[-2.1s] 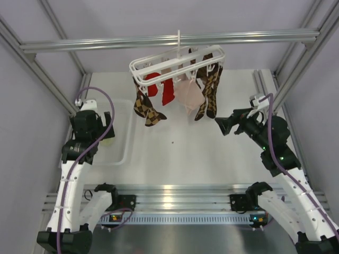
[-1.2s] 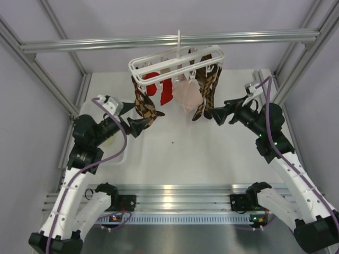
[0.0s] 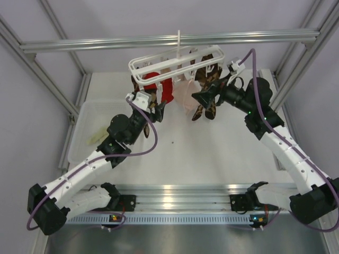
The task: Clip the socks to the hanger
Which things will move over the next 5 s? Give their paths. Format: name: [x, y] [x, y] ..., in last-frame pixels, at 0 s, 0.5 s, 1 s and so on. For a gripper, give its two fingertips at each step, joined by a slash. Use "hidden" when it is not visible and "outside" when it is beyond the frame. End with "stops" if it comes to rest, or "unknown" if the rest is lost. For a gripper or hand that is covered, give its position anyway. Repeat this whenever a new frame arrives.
robot's left gripper: [150, 93]/[166, 100] [156, 88]/[170, 95] [160, 89]/[167, 93] [163, 91]/[163, 92] [162, 93]/[163, 93] [161, 93]/[162, 93] [161, 93]/[161, 93] [159, 95]/[163, 98] [153, 94]/[162, 98] [148, 87]/[163, 92] [152, 83]/[159, 86]
robot's right gripper: [192, 94]/[206, 84] [186, 91]/[197, 81] [177, 90]/[186, 80] [171, 88]/[179, 78] [163, 91]/[171, 82] [165, 85]/[172, 80] [162, 87]/[166, 85] [162, 87]/[164, 86] [163, 87]/[164, 86] [162, 88]/[165, 85] [163, 87]/[167, 83]

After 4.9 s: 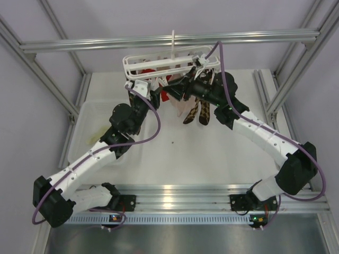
robot's left gripper: [151, 84]/[161, 86] [154, 87]/[157, 89] [156, 89]/[159, 90] [157, 92]/[159, 94] [160, 94]/[162, 96] [161, 95]/[164, 97] [163, 94]/[166, 96] [162, 94]/[167, 97] [136, 89]/[146, 94] [99, 98]/[110, 98] [92, 124]/[100, 121]
robot's right gripper: [163, 87]/[167, 83] [164, 87]/[168, 82] [164, 86]/[168, 79] [174, 92]/[182, 83] [160, 96]/[166, 89] [158, 92]/[164, 85] [158, 93]/[164, 86] [161, 89]/[161, 89] [159, 88]/[160, 87] [158, 84]/[158, 84] [157, 83]/[157, 82]

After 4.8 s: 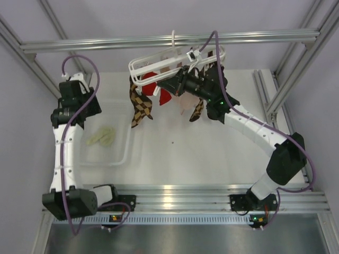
white plastic clip hanger: [176, 63] [175, 61] [174, 58] stops
pale yellow sock: [100, 135] [100, 135] [100, 135] [100, 134] [101, 130] [102, 129] [109, 140] [105, 145] [103, 147] [104, 148] [104, 144]
robot's left gripper: [89, 110]/[98, 107] [99, 126]/[106, 126] [101, 124]/[107, 125] [105, 128]/[106, 128] [103, 120]/[103, 120] [104, 129]/[104, 129] [105, 148]/[105, 148] [94, 127]/[101, 128] [91, 137]/[98, 135] [94, 142]/[99, 140] [97, 135]/[97, 135]

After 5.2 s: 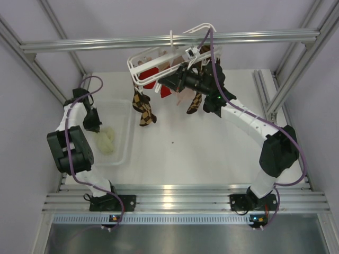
pale yellow sock: [104, 142] [115, 134] [120, 131] [120, 132] [118, 129] [114, 122] [126, 118] [157, 121] [163, 107] [163, 104] [164, 104]
robot's left gripper: [99, 131]/[99, 131] [118, 119]/[120, 119] [115, 119]/[123, 120] [116, 119]/[122, 123] [119, 123]/[120, 124] [115, 121]/[115, 121] [117, 111]/[117, 111] [155, 114]/[155, 114] [157, 102]/[157, 102] [158, 99]/[158, 99] [159, 99]/[159, 99]

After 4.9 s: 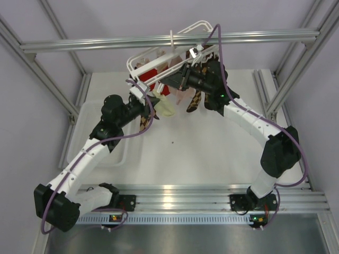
white plastic clip hanger: [173, 55] [172, 55] [172, 55] [172, 55] [171, 55] [172, 57] [170, 62] [173, 63] [170, 64] stops
pale yellow sock: [164, 104] [165, 104] [167, 103] [167, 102] [166, 102] [162, 102] [153, 100] [151, 102] [154, 95] [155, 95] [157, 96]
robot's left gripper: [159, 99]/[159, 99] [160, 98]/[160, 98] [161, 96]/[161, 96] [162, 95]/[162, 95] [161, 94]/[161, 94] [156, 95]/[156, 95] [147, 95]/[147, 95] [145, 96]/[145, 96] [145, 99]/[148, 101] [148, 98]/[154, 104] [154, 95]/[161, 102]
robot's right gripper: [162, 80]/[162, 80] [162, 80]/[162, 80] [161, 80]/[162, 80] [160, 80]/[162, 80] [159, 80]/[164, 79] [165, 83]/[170, 81] [174, 99]/[177, 96] [175, 92]/[180, 87] [167, 81]/[174, 76] [165, 82]/[171, 77] [163, 79]/[166, 77]

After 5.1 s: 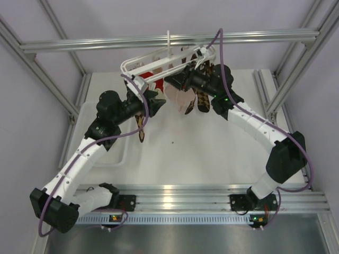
white plastic clip hanger: [168, 63] [168, 64] [168, 63] [168, 63] [168, 63] [166, 63] [168, 60] [173, 60] [177, 60] stops
robot's left gripper: [158, 93]/[165, 100] [157, 85]/[167, 91] [153, 80]/[165, 87] [158, 82]/[167, 89] [164, 84]/[165, 86] [162, 84]/[164, 85] [161, 85]/[162, 85] [166, 87]/[167, 88] stops

